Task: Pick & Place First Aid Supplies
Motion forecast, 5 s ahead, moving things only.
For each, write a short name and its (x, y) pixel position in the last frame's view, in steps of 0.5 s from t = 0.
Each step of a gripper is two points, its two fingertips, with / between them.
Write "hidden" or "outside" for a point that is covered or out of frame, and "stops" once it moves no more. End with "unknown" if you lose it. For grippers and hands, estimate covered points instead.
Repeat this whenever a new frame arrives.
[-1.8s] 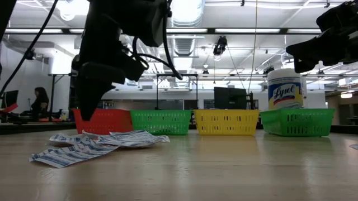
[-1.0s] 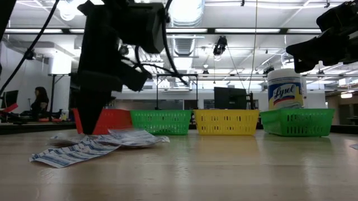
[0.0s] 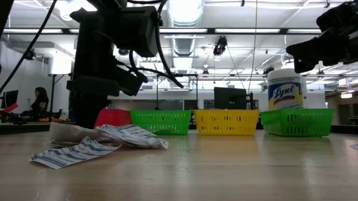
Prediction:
blue and white bandage packet: (122, 132) (123, 130) (118, 127) (101, 116) (135, 97) (142, 77) (119, 88) (115, 101) hidden hidden hidden
blue and white bandage packet: (74, 133) (74, 135) (71, 140) stops
robot's left gripper: (85, 141)/(85, 144) (87, 144)/(87, 144) (87, 124)/(87, 124) (73, 118)/(73, 118) (132, 104)/(132, 104) (137, 79)/(137, 79) (104, 91)/(104, 91) (105, 100)/(105, 100) (104, 114)/(104, 114) (104, 116)/(104, 116) (103, 112)/(109, 113)

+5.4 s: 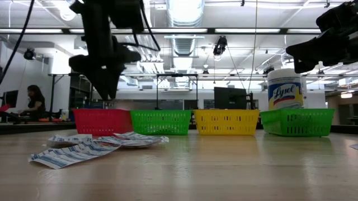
blue and white bandage packet: (70, 140) (70, 140) (70, 140) (70, 140) (70, 140) (70, 140) (65, 138) (62, 137) (68, 130) (90, 110) (113, 81)
blue and white bandage packet: (67, 145) (67, 145) (67, 145) (67, 145) (67, 145) (67, 145) (65, 145) (61, 145) (60, 145) stops
blue and white bandage packet: (132, 141) (132, 141) (132, 141) (132, 141) (132, 141) (132, 141) (131, 140) (131, 140) (135, 139) (140, 140) (141, 141)
robot's left gripper: (109, 96)/(115, 95) (90, 89)/(94, 88) (83, 94)/(86, 94) (84, 108)/(82, 110) (85, 122)/(83, 124) (89, 130)/(88, 132) (87, 139)/(85, 140) (86, 137)/(86, 137) (91, 129)/(91, 129) (108, 105)/(108, 105) (145, 59)/(145, 59)

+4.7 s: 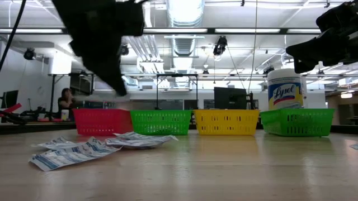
blue and white bandage packet: (103, 99) (119, 69) (112, 65) (102, 79) (110, 84) (111, 93) (110, 105) (111, 111) hidden hidden hidden
robot's left gripper: (126, 91)/(126, 91) (137, 47)/(137, 47) (115, 53)/(115, 53) (114, 68)/(114, 68) (121, 75)/(121, 75) (124, 83)/(124, 83) (124, 97)/(124, 97) (124, 106)/(124, 106) (120, 111)/(120, 111) (124, 108)/(123, 109) (131, 85)/(132, 82)

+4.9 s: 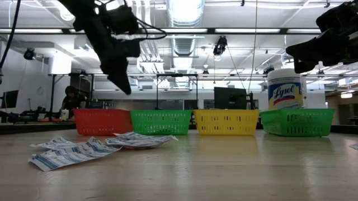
robot's left gripper: (130, 89)/(131, 89) (126, 74)/(128, 66) (79, 85)/(84, 76) (69, 103)/(77, 96) (71, 108)/(80, 100) (89, 108)/(99, 101) (71, 124)/(81, 125) (57, 132)/(68, 134) (54, 137)/(64, 140) (55, 147)/(66, 149) (57, 148)/(58, 148)

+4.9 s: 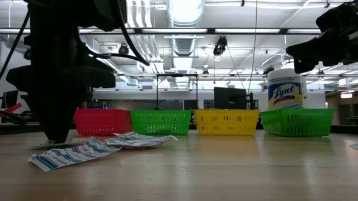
blue and white bandage packet: (56, 145) (86, 114) (116, 83) (145, 51) (129, 70) (112, 88) (112, 99) hidden hidden hidden hidden
robot's left gripper: (57, 148)/(59, 149) (69, 124)/(69, 124) (119, 81)/(119, 81) (142, 44)/(142, 44) (127, 61)/(127, 61) (113, 79)/(113, 79) (115, 91)/(115, 91) (111, 105)/(111, 105) (112, 116)/(112, 116) (111, 117)/(111, 117) (110, 114)/(115, 116)

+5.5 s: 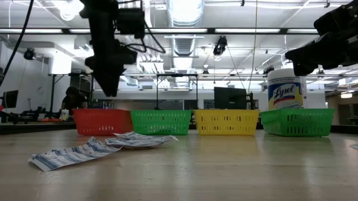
blue and white bandage packet: (74, 155) (74, 155) (74, 155) (74, 155) (73, 154) (69, 151) (46, 147) (33, 144) (34, 143) (43, 137) (89, 117)
robot's left gripper: (111, 92)/(116, 93) (111, 82)/(118, 79) (98, 80)/(105, 73) (78, 126)/(88, 123) (73, 137)/(85, 132) (56, 156)/(69, 156) (39, 141)/(48, 146) (40, 141)/(46, 146) (44, 148)/(45, 148) (47, 145)/(47, 145) (87, 116)/(87, 116)

